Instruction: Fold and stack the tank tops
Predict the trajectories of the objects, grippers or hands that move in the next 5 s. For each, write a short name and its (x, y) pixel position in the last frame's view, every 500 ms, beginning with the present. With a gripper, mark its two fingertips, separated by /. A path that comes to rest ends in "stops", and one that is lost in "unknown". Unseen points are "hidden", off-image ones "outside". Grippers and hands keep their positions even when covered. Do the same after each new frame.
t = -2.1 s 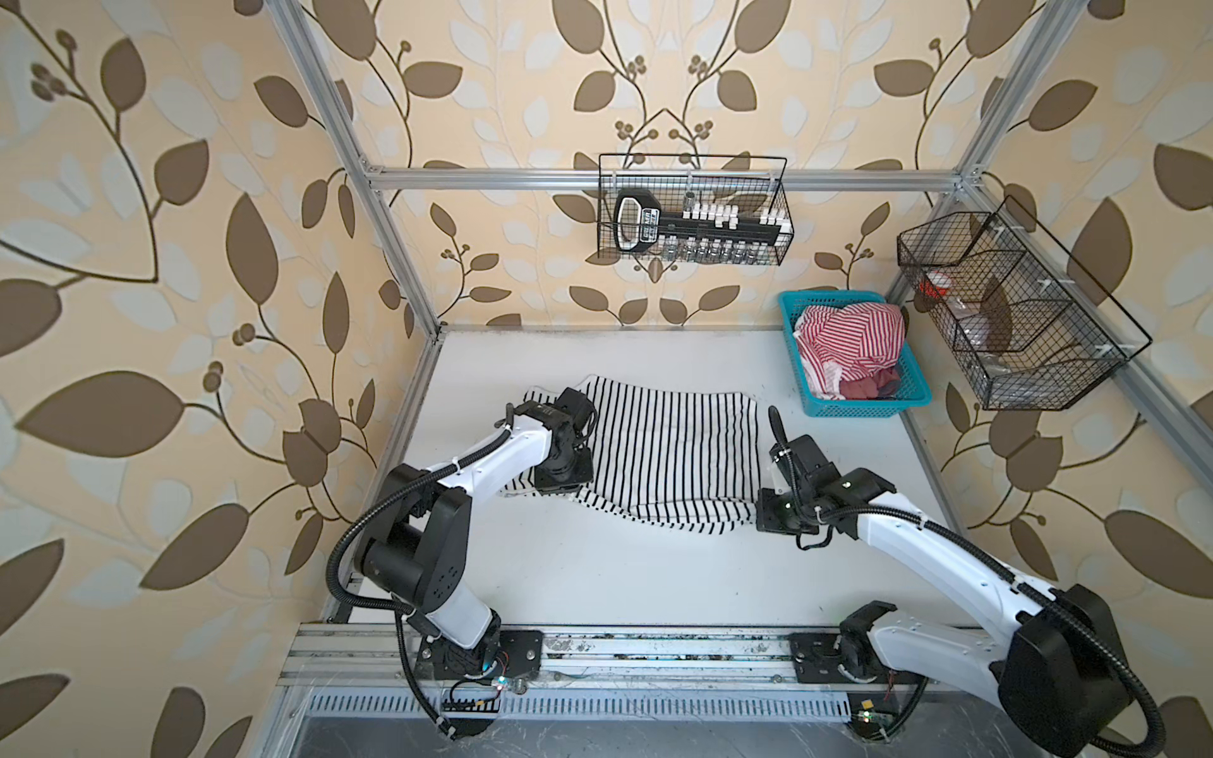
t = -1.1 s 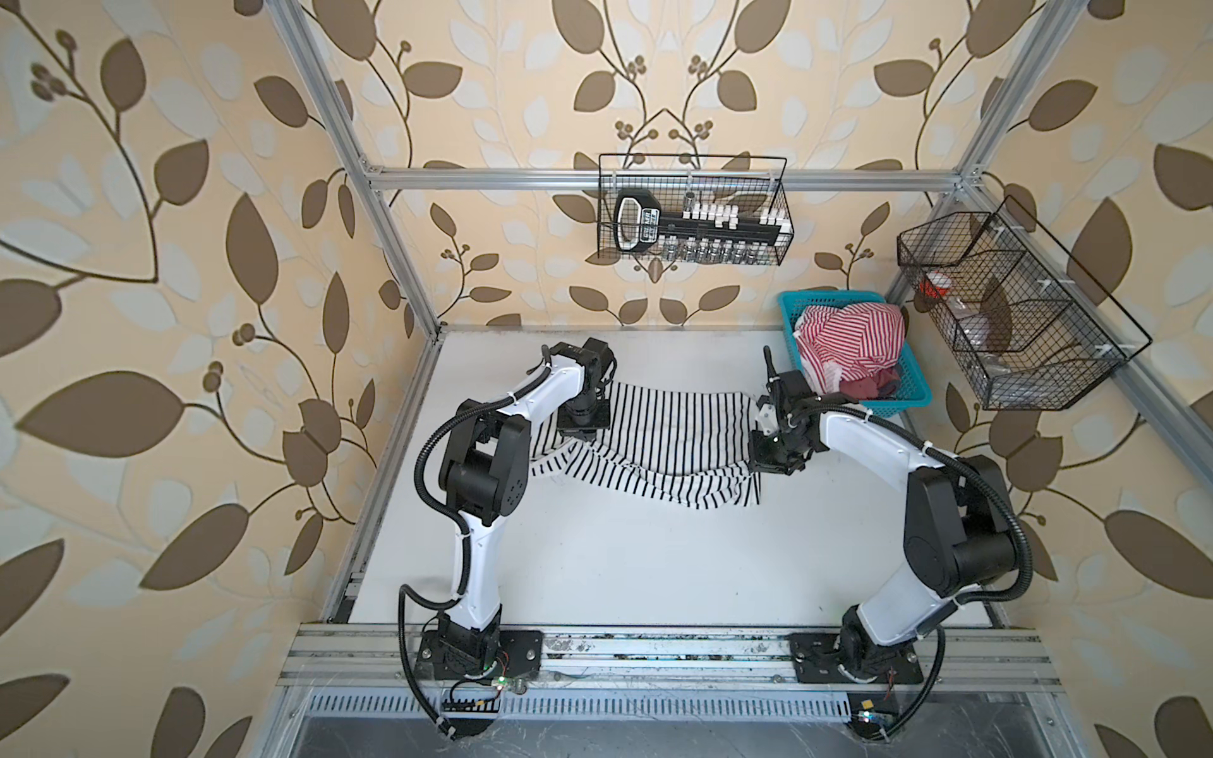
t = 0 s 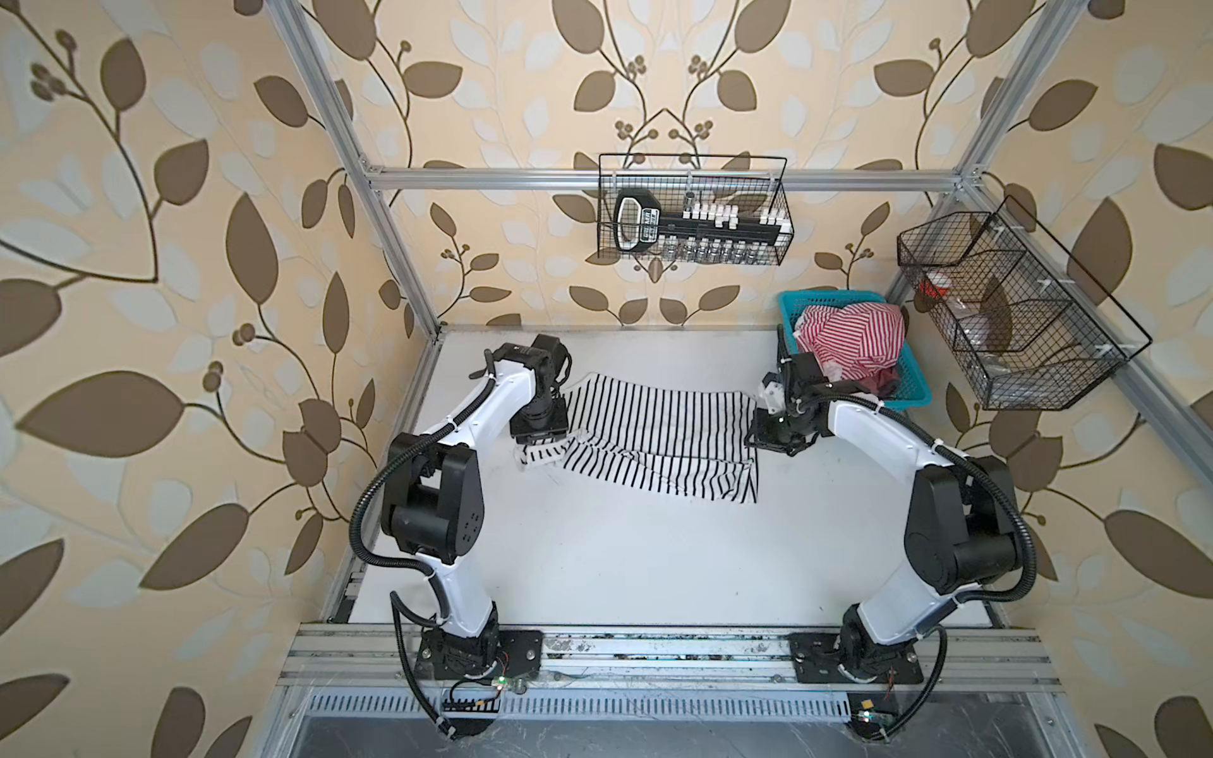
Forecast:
robot's left gripper: (534, 443)/(556, 440) (527, 465)/(548, 462) (532, 451)/(532, 451) (530, 424)/(530, 424) (516, 437)/(536, 434) (563, 435)/(568, 434) (581, 463)/(582, 463) (580, 464)/(581, 463) (579, 464)/(580, 464) (578, 464)/(588, 461) (580, 457)/(593, 453)
robot's right gripper: (745, 443)/(755, 445) (733, 455)/(744, 457) (733, 456)/(743, 457) (732, 457)/(742, 458) (725, 464)/(737, 465) (727, 489)/(736, 490) (726, 489)/(732, 490) (735, 483)/(736, 483) (748, 460)/(749, 460) (751, 447)/(764, 449) (749, 499)/(754, 499)

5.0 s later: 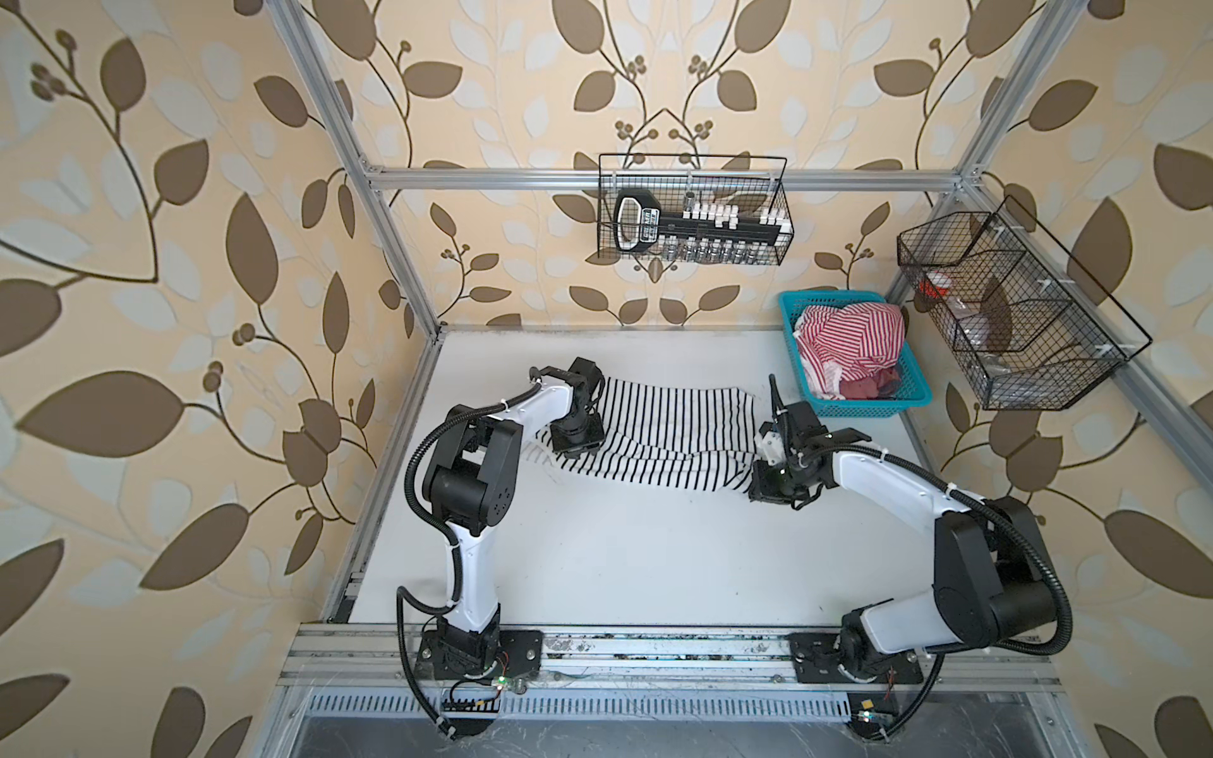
black and white striped tank top: (648, 432) (648, 432) (648, 432) (648, 432) (649, 434) (650, 439) (650, 443) (650, 443) (643, 448) (632, 455) (629, 455)
robot's left gripper: (580, 457)/(593, 453) (580, 460)/(592, 457) (580, 461)/(592, 458) (580, 460)/(586, 459) (579, 461)/(585, 460) (579, 461)/(586, 459) (575, 462)/(593, 457) (587, 442)/(599, 439) (575, 462)/(586, 458) (566, 432)/(584, 426) (554, 398)/(570, 392)
robot's right gripper: (750, 495)/(755, 496) (740, 497)/(751, 498) (740, 487)/(748, 488) (745, 487)/(746, 488) (760, 494)/(760, 494) (767, 501)/(769, 501) (760, 478)/(768, 478) (716, 472)/(722, 472) (720, 481)/(726, 482) (721, 464)/(731, 465) (737, 395)/(748, 397)

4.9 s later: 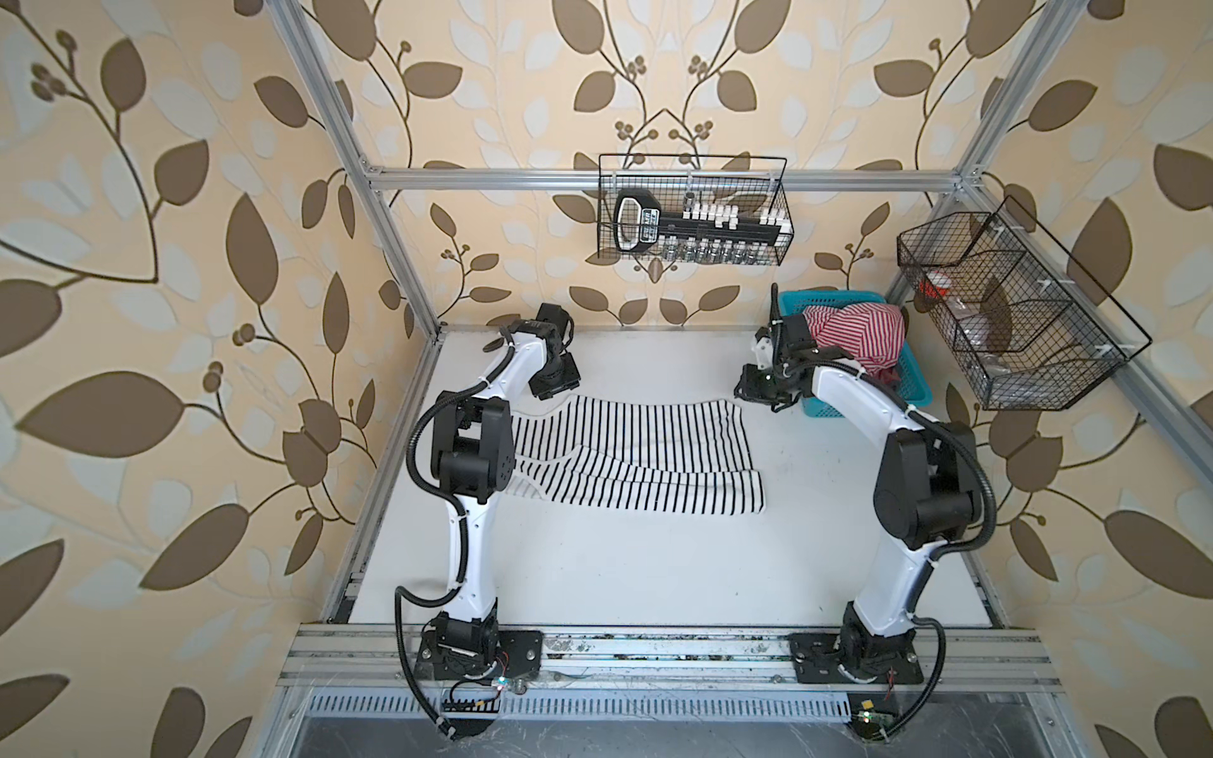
robot's left gripper: (555, 394)/(572, 387) (561, 395)/(577, 388) (565, 402)/(581, 395) (570, 398)/(581, 394) (577, 396)/(577, 396) (574, 400)/(574, 400) (573, 415)/(573, 414) (571, 430)/(571, 430) (569, 434)/(569, 434) (558, 446)/(573, 442) (571, 414)/(581, 410)
robot's right gripper: (736, 392)/(746, 394) (735, 396)/(747, 399) (731, 405)/(743, 409) (729, 401)/(735, 403) (731, 405)/(731, 406) (740, 396)/(740, 396) (751, 431)/(751, 431) (753, 446)/(753, 446) (753, 466)/(755, 466) (754, 475)/(762, 475) (724, 432)/(731, 431)

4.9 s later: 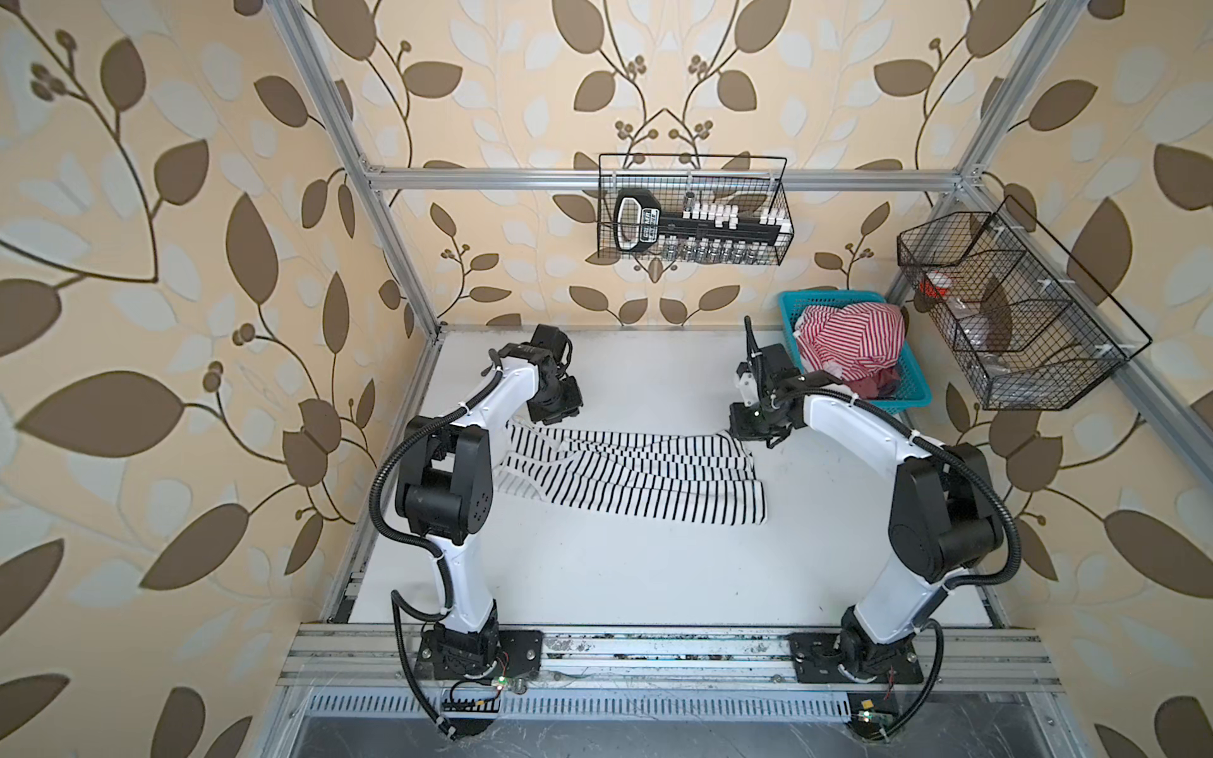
robot's left gripper: (564, 419)/(577, 415) (587, 438)/(592, 436) (580, 450)/(586, 448) (583, 445)/(589, 443) (583, 441)/(587, 440) (613, 405)/(613, 405) (658, 392)/(658, 392) (657, 386)/(669, 381) (612, 375)/(628, 371) (590, 526)/(611, 521) (600, 546)/(622, 540)
robot's right gripper: (731, 434)/(739, 433) (709, 457)/(714, 456) (716, 473)/(721, 473) (711, 442)/(715, 442) (731, 464)/(735, 464) (721, 502)/(726, 502) (675, 539)/(681, 540) (658, 514)/(668, 514) (701, 498)/(714, 498) (696, 525)/(711, 525) (681, 534)/(695, 534)

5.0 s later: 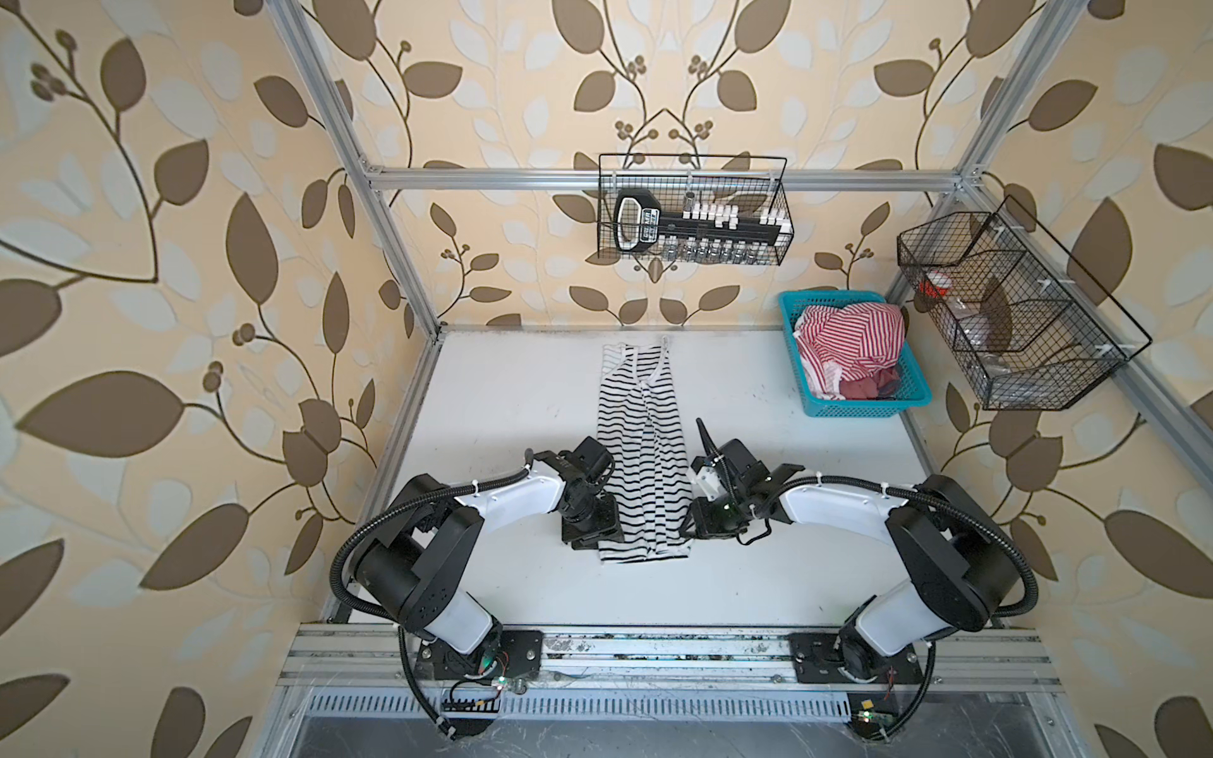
black and white striped tank top: (643, 457) (647, 463) (650, 449) (650, 417) (646, 409) (646, 407) (646, 404) stops
robot's left gripper: (600, 546)/(622, 540) (617, 549)/(617, 549) (626, 520)/(626, 520) (625, 459)/(625, 459) (627, 428)/(627, 428) (624, 410)/(625, 410) (619, 408)/(625, 402) (614, 396)/(625, 384) (611, 391)/(623, 371) (593, 391)/(608, 371) (601, 423)/(618, 408)
robot's right gripper: (681, 534)/(695, 534) (687, 550)/(688, 550) (689, 526)/(689, 526) (686, 467)/(686, 467) (686, 433)/(686, 434) (685, 410)/(686, 410) (679, 405)/(680, 406) (682, 388)/(689, 395) (687, 391)/(696, 400) (664, 410)/(668, 412) (662, 385)/(666, 388)

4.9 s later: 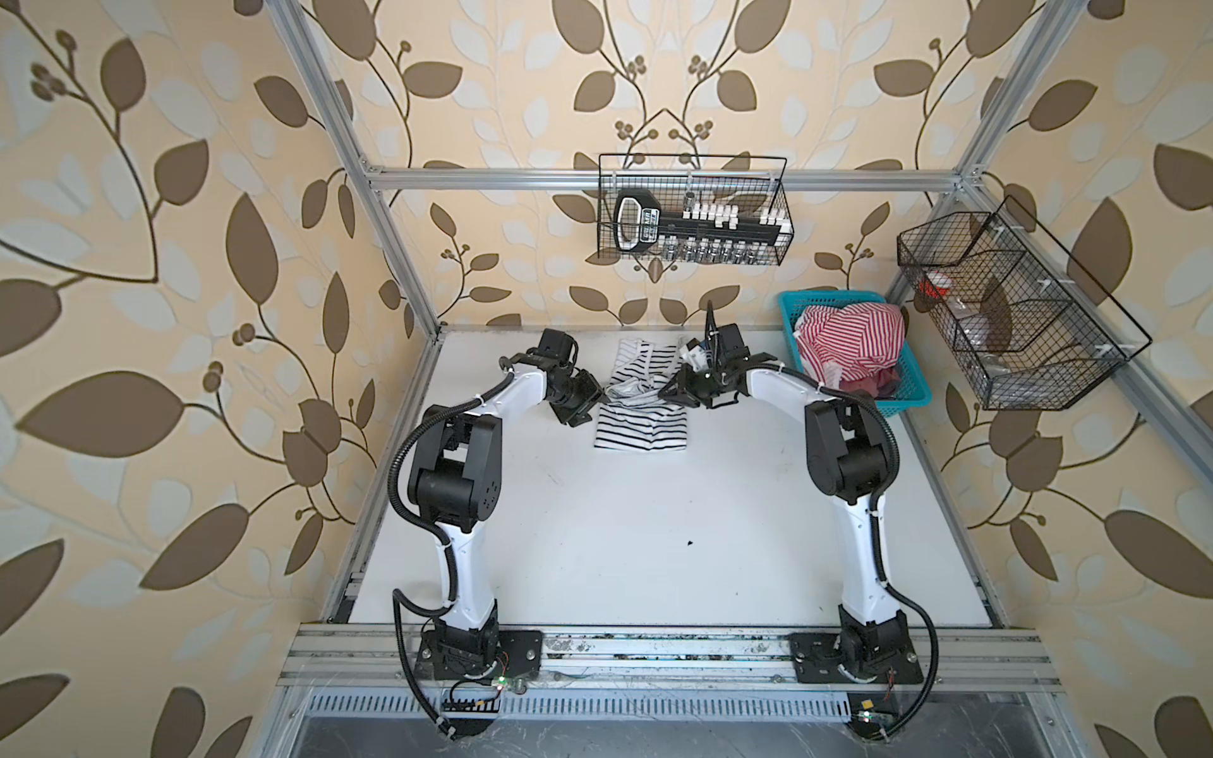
black and white striped tank top: (643, 398) (644, 396) (644, 396) (644, 396) (649, 418) (654, 445) (660, 478) (660, 461) (661, 445) (664, 450) (666, 460)
robot's left gripper: (594, 417)/(610, 401) (607, 428)/(630, 413) (594, 435)/(617, 423) (591, 443)/(614, 430) (606, 446)/(606, 446) (609, 496)/(610, 496) (604, 521)/(604, 521) (619, 465)/(619, 465) (623, 435)/(624, 435) (631, 410)/(632, 410) (623, 456)/(623, 456)
robot's right gripper: (660, 393)/(665, 396) (674, 371)/(678, 375) (691, 396)/(701, 401) (674, 440)/(688, 445) (680, 449)/(681, 449) (691, 502)/(692, 502) (700, 525)/(701, 525) (708, 487)/(709, 487) (704, 458)/(704, 458) (702, 431)/(703, 431) (702, 472)/(703, 472)

